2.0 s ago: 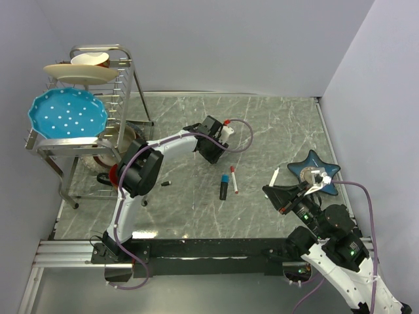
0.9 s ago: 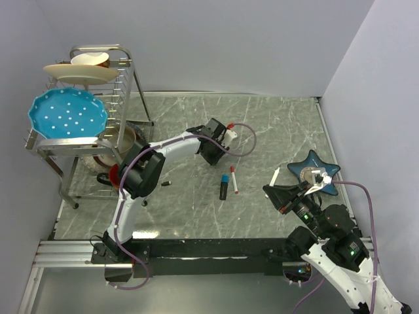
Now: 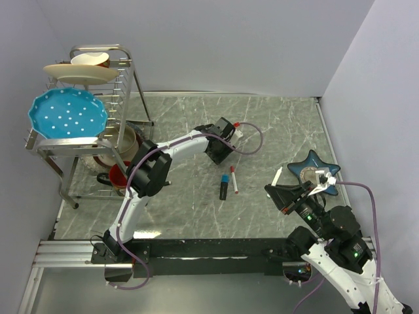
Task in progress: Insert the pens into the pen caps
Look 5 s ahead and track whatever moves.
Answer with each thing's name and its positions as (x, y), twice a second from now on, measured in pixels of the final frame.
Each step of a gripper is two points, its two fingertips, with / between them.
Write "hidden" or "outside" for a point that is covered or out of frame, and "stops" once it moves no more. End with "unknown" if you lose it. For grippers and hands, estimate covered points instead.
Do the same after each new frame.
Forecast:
white pen with green tip: (275, 182) (274, 182) (261, 182) (247, 181) (233, 180) (223, 183) stops
green pen cap: hidden hidden hidden hidden (219, 150) (220, 154) (221, 155) (222, 158) stops
robot's left gripper: (213, 156)/(219, 163) (216, 159)/(219, 161) (211, 166)/(211, 166) (218, 160)/(218, 160) (219, 148)/(220, 148) (220, 152)/(220, 152) (221, 153)/(221, 153) (222, 157)/(222, 157) stops
robot's right gripper: (266, 185)/(267, 184) (266, 186)/(268, 185) (266, 186)/(267, 186) (246, 187)/(247, 187) (228, 186)/(230, 186) (218, 191)/(220, 190) stops

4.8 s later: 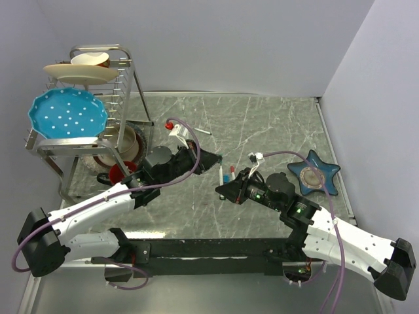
white pen with green tip: (221, 181) (221, 182) (220, 185) (220, 190) (220, 197) (220, 203) (219, 207) (220, 205) (223, 202) (227, 200) (224, 197)
green pen cap: (220, 160) (220, 162) (219, 167) (218, 174) (217, 182) (216, 188) (213, 193) (214, 192) (216, 189) (219, 187) (220, 183)
robot's left gripper: (220, 156)/(220, 156) (222, 161)/(222, 161) (218, 167)/(220, 170) (212, 167)/(217, 179) (219, 169)/(222, 177) (221, 184)/(221, 184) (219, 190)/(219, 190) (221, 189)/(221, 189) (224, 184)/(224, 185) (227, 186)/(227, 187) (228, 175)/(229, 175)
robot's right gripper: (217, 188)/(218, 187) (216, 187)/(218, 186) (215, 190)/(216, 188) (215, 200)/(215, 198) (215, 205)/(215, 203) (216, 211)/(216, 209) (216, 215)/(215, 213) (218, 212)/(217, 210) (218, 207)/(217, 205) (223, 206)/(223, 203) (219, 199)/(220, 197)

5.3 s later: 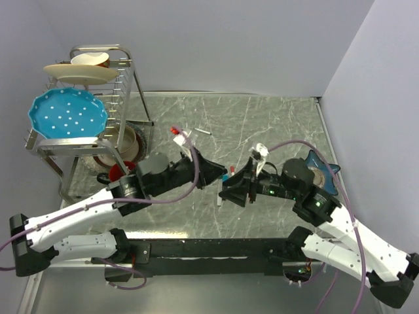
white pen with green tip: (220, 191) (213, 179) (214, 178) (217, 181) stops
green pen cap: (221, 177) hidden (214, 166) (217, 168) stops
white pen with black tip: (203, 132) (203, 132) (203, 132) hidden hidden (203, 132) (203, 132) (200, 135) (199, 139) (202, 143) (202, 143)
robot's left gripper: (225, 168)/(226, 169) (215, 161)/(216, 161) (214, 164)/(216, 164) (205, 150)/(218, 147) (200, 132)/(211, 127) (194, 129)/(205, 124) (192, 132)/(201, 127) (188, 138)/(195, 135) (187, 141)/(195, 138) (191, 136)/(201, 132) (196, 141)/(202, 132)
robot's right gripper: (219, 194)/(223, 183) (236, 200)/(245, 182) (238, 201)/(248, 183) (241, 200)/(252, 184) (242, 199)/(254, 184) (242, 199)/(254, 184) (240, 197)/(253, 182) (242, 196)/(254, 181) (244, 197)/(256, 182) stops

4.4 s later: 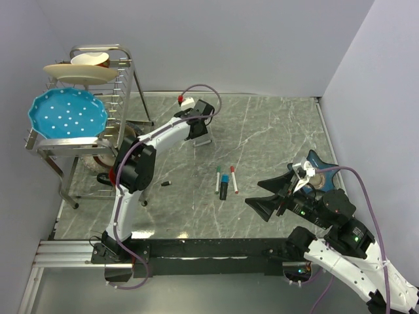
white pen with black tip: (202, 143) (202, 143) (202, 143) (202, 143) (202, 143) (204, 147) (203, 152) (200, 162) (199, 165) (198, 168) (203, 172)
robot's left gripper: (188, 136)/(199, 133) (197, 139)/(203, 131) (195, 138)/(197, 128) (196, 145)/(198, 137) (198, 148)/(200, 140) (199, 149)/(199, 147) (199, 151)/(199, 150) (195, 163)/(195, 162) (193, 166)/(195, 164) (195, 165)/(195, 165) (199, 169)/(199, 169)
robot's right gripper: (245, 198)/(257, 182) (246, 197)/(258, 182) (245, 197)/(258, 182) (245, 195)/(258, 181) (245, 194)/(259, 180) (246, 195)/(260, 181) (248, 196)/(262, 182) (248, 198)/(261, 183) (249, 199)/(262, 184) (250, 199)/(262, 185) (234, 195)/(247, 187)

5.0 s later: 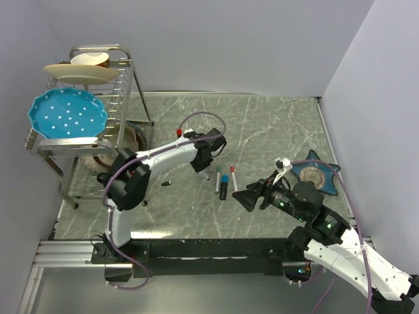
white pen with black tip: (204, 173) (213, 170) (220, 170) (226, 174) (230, 178) (238, 177) (251, 179) (257, 182) stops
robot's left gripper: (200, 168)/(200, 168) (210, 160)/(210, 160) (221, 163)/(221, 163) (227, 170)/(227, 170) (231, 171)/(231, 171) (225, 166)/(238, 171) (205, 153)/(219, 164) (184, 167)/(188, 179) (168, 171)/(171, 182) (166, 176)/(170, 185) (166, 182)/(168, 188)
robot's right gripper: (233, 193)/(246, 186) (226, 191)/(238, 186) (222, 186)/(230, 183) (224, 181)/(228, 179) (229, 178)/(229, 178) (235, 178)/(235, 178) (250, 181)/(250, 181) (256, 183)/(256, 183) (254, 183)/(254, 183) stops

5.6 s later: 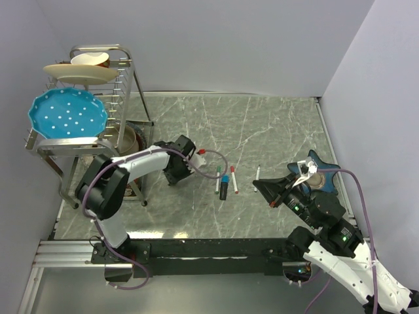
white pen with black tip: (257, 179) (248, 178) (240, 178) (235, 179) (232, 181) (232, 180) (232, 180) (233, 181) (234, 182) (234, 179) (231, 173)
black pen cap: (172, 183) (205, 165) (224, 154) (223, 154) (229, 161) (230, 160) (230, 161) (231, 164) (232, 167) (232, 165) (228, 160)
robot's left gripper: (174, 183)/(174, 184) (214, 150)/(214, 150) (230, 156)/(230, 156) (223, 152)/(223, 152) (229, 159)/(230, 159) (231, 159)/(231, 159) (231, 159)/(231, 159) (233, 162)/(233, 163) (233, 168)/(233, 169) (235, 165)/(235, 166) (229, 162)/(229, 162)
robot's right gripper: (254, 180)/(254, 180) (247, 181)/(247, 181) (236, 181)/(236, 181) (232, 182)/(232, 182) (229, 183)/(229, 183) (229, 184)/(229, 184) (230, 184)/(230, 184) (231, 184)/(231, 184) (231, 185)/(231, 185) (232, 180)/(232, 180) (230, 174)/(230, 174)

